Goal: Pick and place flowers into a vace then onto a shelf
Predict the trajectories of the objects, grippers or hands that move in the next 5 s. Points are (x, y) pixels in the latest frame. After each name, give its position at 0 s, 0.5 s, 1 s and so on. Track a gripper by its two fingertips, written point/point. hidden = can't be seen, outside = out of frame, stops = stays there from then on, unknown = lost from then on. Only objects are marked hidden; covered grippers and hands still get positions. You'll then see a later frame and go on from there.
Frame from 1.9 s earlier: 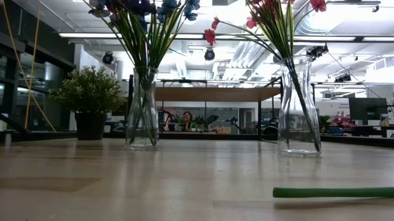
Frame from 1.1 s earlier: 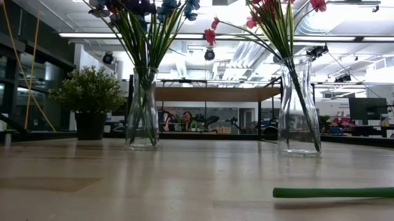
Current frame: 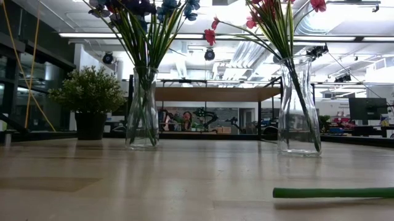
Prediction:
artificial flower bunch with long green leaves: hidden hidden hidden hidden hidden hidden hidden (317, 20) (313, 26) (308, 33) (309, 33)

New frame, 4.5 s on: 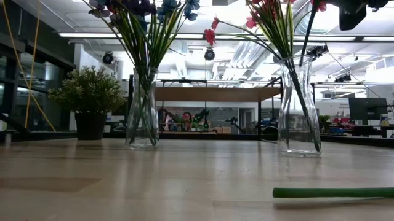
artificial flower bunch with long green leaves: (308, 33) (309, 33) (310, 33) (310, 36) (309, 40) stops
black robot gripper: (315, 0)/(319, 0) (316, 0)/(320, 1) (316, 1)/(320, 2) (317, 2)/(321, 4) (319, 4)/(323, 7) (320, 6)/(325, 10) (329, 9)/(335, 15) (337, 12)/(344, 18) (336, 15)/(344, 21) outside outside

